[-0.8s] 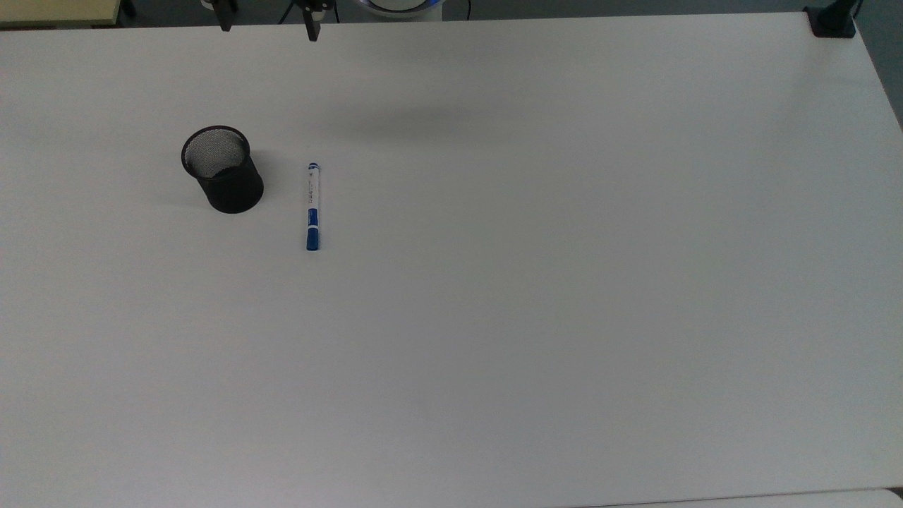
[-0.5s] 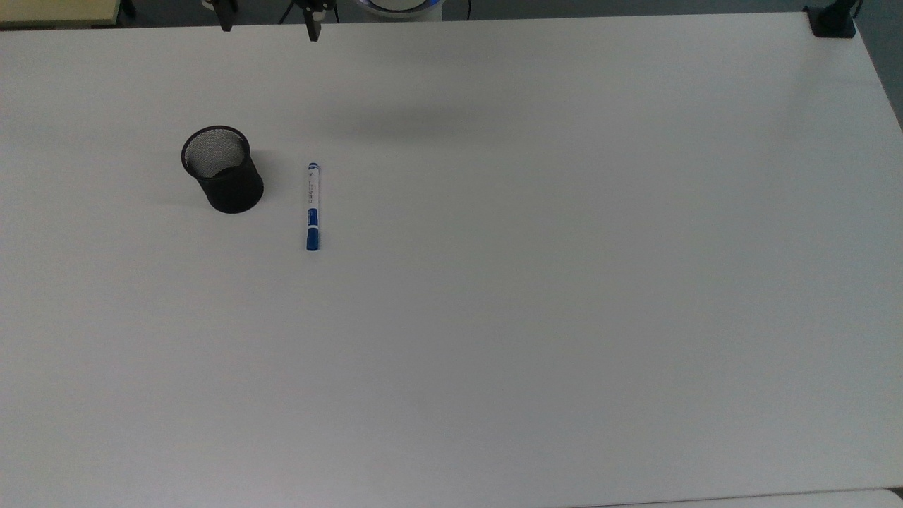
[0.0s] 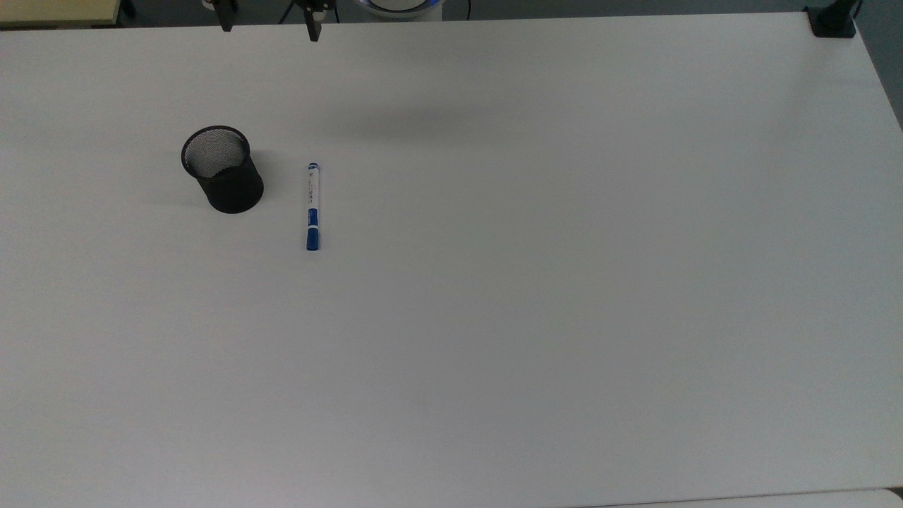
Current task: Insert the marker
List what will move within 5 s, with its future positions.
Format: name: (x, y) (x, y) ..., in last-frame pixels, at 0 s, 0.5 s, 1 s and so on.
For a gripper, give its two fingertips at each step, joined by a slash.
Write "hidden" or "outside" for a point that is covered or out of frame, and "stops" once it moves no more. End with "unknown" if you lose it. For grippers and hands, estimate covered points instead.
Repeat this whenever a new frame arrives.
blue and white marker: (313, 207) (313, 207) (313, 207) (313, 207) (313, 207) (313, 207) (304, 198) (282, 174) (210, 113) (186, 119) (196, 149)
gripper: (233, 27)/(311, 35) (227, 35)/(308, 34) (248, 114)/(321, 109) (270, 194)/(335, 198) (286, 232)/(335, 236) (304, 249)/(320, 251) (305, 250)/(317, 251) (262, 212)/(276, 214) (169, 128)/(184, 131) (152, 143)/(166, 146) (161, 165)/(174, 168)

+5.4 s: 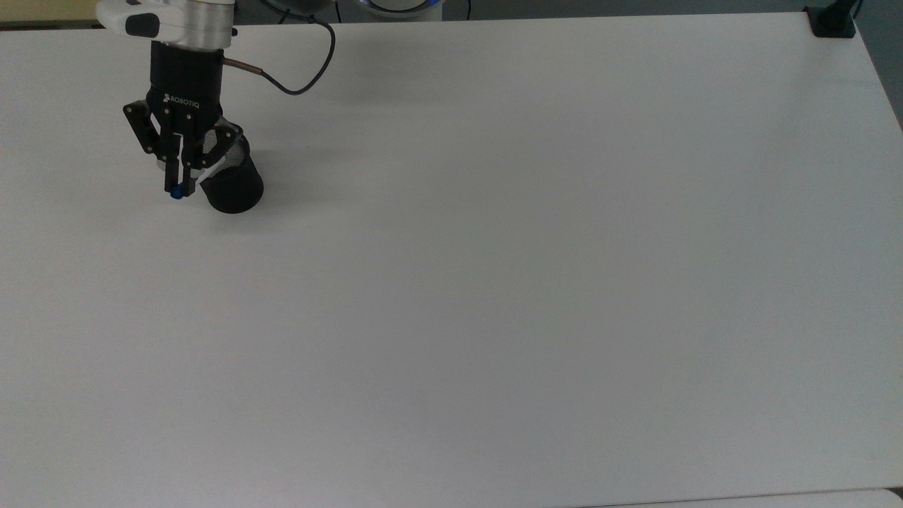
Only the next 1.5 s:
blue and white marker: (206, 171) (225, 170) stops
gripper: (173, 193)/(186, 196) (156, 187)/(196, 197) (130, 143)/(201, 162) (164, 66)/(240, 81)

